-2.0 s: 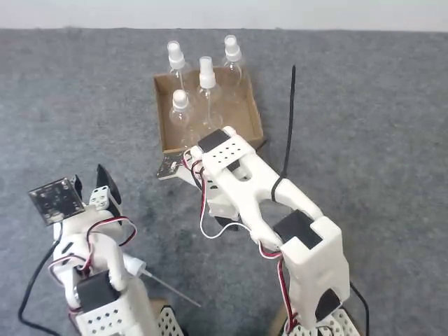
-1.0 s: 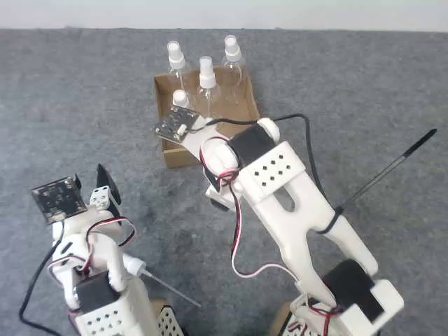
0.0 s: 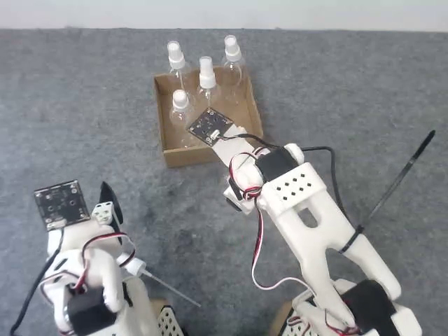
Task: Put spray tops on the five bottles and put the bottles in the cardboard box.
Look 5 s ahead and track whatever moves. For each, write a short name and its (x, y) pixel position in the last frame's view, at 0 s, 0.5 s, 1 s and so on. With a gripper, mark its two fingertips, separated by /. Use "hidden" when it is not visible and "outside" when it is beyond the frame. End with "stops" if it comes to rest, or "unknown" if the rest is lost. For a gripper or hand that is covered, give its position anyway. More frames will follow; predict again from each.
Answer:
white spray top with dip tube: (143, 271) (143, 271) (143, 271) (143, 271) (143, 271) (143, 271) (143, 271) (147, 273) (151, 274) stops
left gripper: (81, 190)/(104, 181) (90, 197)/(115, 188) (90, 218)/(120, 211) (91, 235)/(124, 224) (93, 252)/(127, 237) (112, 270)/(137, 260) (119, 269)/(140, 257) (127, 252)/(148, 246) (135, 234)/(157, 234) (108, 219)/(123, 222) (93, 210)/(105, 220)

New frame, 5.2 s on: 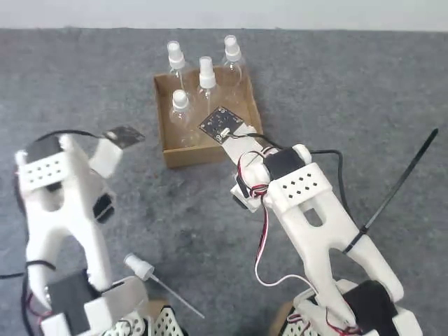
white spray top with dip tube: (150, 275) (154, 271) (158, 267) (165, 258) (169, 252) (169, 253) (168, 253) (162, 253) (156, 240) (152, 212) (148, 197)
left gripper: (90, 209)/(102, 223) (108, 219)/(116, 235) (126, 229)/(130, 247) (142, 229)/(146, 248) (149, 223)/(162, 236) (151, 225)/(174, 232) (154, 237)/(178, 239) (156, 237)/(170, 238) (152, 224)/(166, 225) (149, 198)/(162, 201) (149, 190)/(159, 198)

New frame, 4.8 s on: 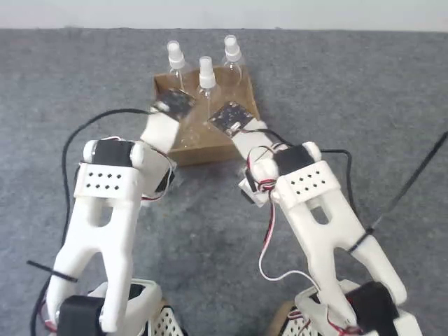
white spray top with dip tube: (148, 197) hidden hidden (150, 233) hidden hidden hidden hidden hidden hidden (115, 176)
left gripper: (148, 186)/(160, 192) (149, 196)/(158, 207) (150, 211)/(160, 221) (152, 220)/(162, 230) (153, 221)/(164, 230) (154, 222)/(165, 229) (154, 221)/(166, 228) (154, 218)/(166, 225) (151, 209)/(165, 212) (136, 197)/(148, 199) (113, 174)/(127, 173)
right gripper: (244, 174)/(271, 158) (247, 182)/(275, 162) (247, 182)/(275, 162) (247, 182)/(275, 162) (247, 182)/(275, 162) (247, 182)/(275, 162) (247, 183)/(276, 162) (239, 190)/(268, 167) (238, 186)/(269, 165) (239, 183)/(270, 164) (235, 179)/(268, 160)

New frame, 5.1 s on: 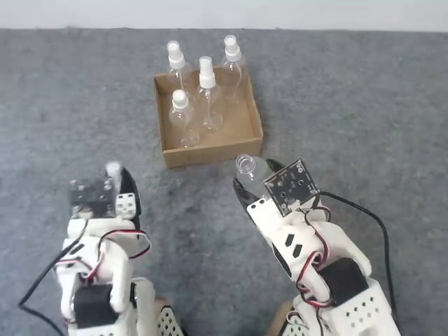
white spray top with dip tube: (115, 176) (95, 151) (118, 129) (135, 132) (144, 134) (156, 138) (155, 142) (153, 146) (176, 147) (198, 149) (170, 145)
clear plastic bottle: (255, 177) (253, 174) (251, 169) (236, 177) (228, 165) stops
left gripper: (109, 169)/(123, 167) (79, 142)/(99, 135) (90, 125)/(115, 114) (104, 127)/(133, 118) (113, 127)/(143, 121) (126, 129)/(156, 125) (125, 133)/(156, 129) (123, 136)/(155, 133) (151, 137)/(178, 133) (183, 134)/(206, 136) (143, 134)/(174, 133)
right gripper: (234, 178)/(267, 159) (232, 175)/(264, 155) (226, 165)/(258, 148) (211, 175)/(240, 155) (203, 177)/(231, 152) stops

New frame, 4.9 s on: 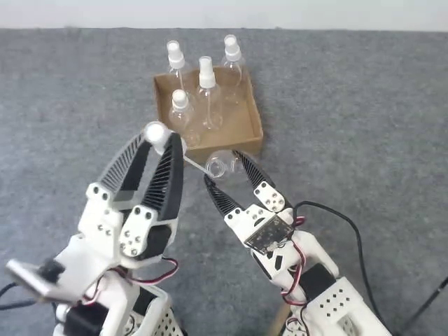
white spray top with dip tube: (172, 145) (162, 145) (182, 146) (207, 150) (223, 160) (225, 162) (231, 164) (229, 161) (239, 154) (249, 147) (251, 138)
clear plastic bottle: (230, 164) (230, 164) (230, 164) (230, 164) (236, 164) (239, 165) (243, 175) (245, 175) (253, 170) (262, 165) (265, 158)
left gripper: (145, 134)/(176, 133) (137, 133)/(167, 134) (162, 131)/(189, 133) (193, 136)/(216, 140) (210, 148)/(230, 153) (212, 148)/(232, 154) (218, 160)/(249, 176) (198, 155)/(229, 170) (164, 147)/(182, 155) (130, 140)/(135, 140) (112, 141)/(116, 142)
right gripper: (204, 174)/(233, 150) (204, 175)/(232, 150) (204, 175)/(232, 150) (205, 175)/(232, 150) (214, 175)/(239, 148) (217, 174)/(242, 146) (217, 174)/(247, 154) (218, 172)/(249, 153) (227, 164)/(259, 147) (237, 157)/(269, 141) (239, 150)/(273, 135)

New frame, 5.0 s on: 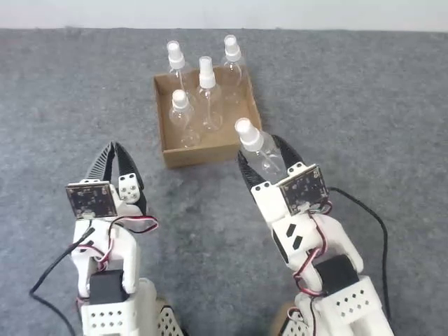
white spray top with dip tube: (251, 138) (258, 122) (234, 91) (225, 81) (182, 129) (171, 158) (169, 174) (179, 175) (184, 183) (194, 170) (212, 125)
clear plastic bottle: (265, 158) (270, 144) (249, 115) (236, 106) (201, 141) (190, 167) (186, 181) (191, 180) (191, 182) (199, 167) (216, 125)
left gripper: (112, 141)/(116, 142) (102, 144)/(106, 144) (101, 144)/(105, 144) (98, 137)/(103, 137) (97, 137)/(102, 137) (113, 134)/(118, 134) (131, 133)/(135, 133) (143, 135)/(148, 135) (142, 136)/(147, 136) (99, 140)/(104, 140) (84, 142)/(89, 142)
right gripper: (239, 150)/(273, 135) (242, 133)/(280, 116) (221, 106)/(258, 87) (209, 96)/(245, 82) (181, 150)/(209, 125) (171, 176)/(196, 148) (166, 190)/(190, 160) (169, 188)/(193, 159) (173, 197)/(196, 166) (184, 183)/(208, 152) (195, 129)/(227, 106)

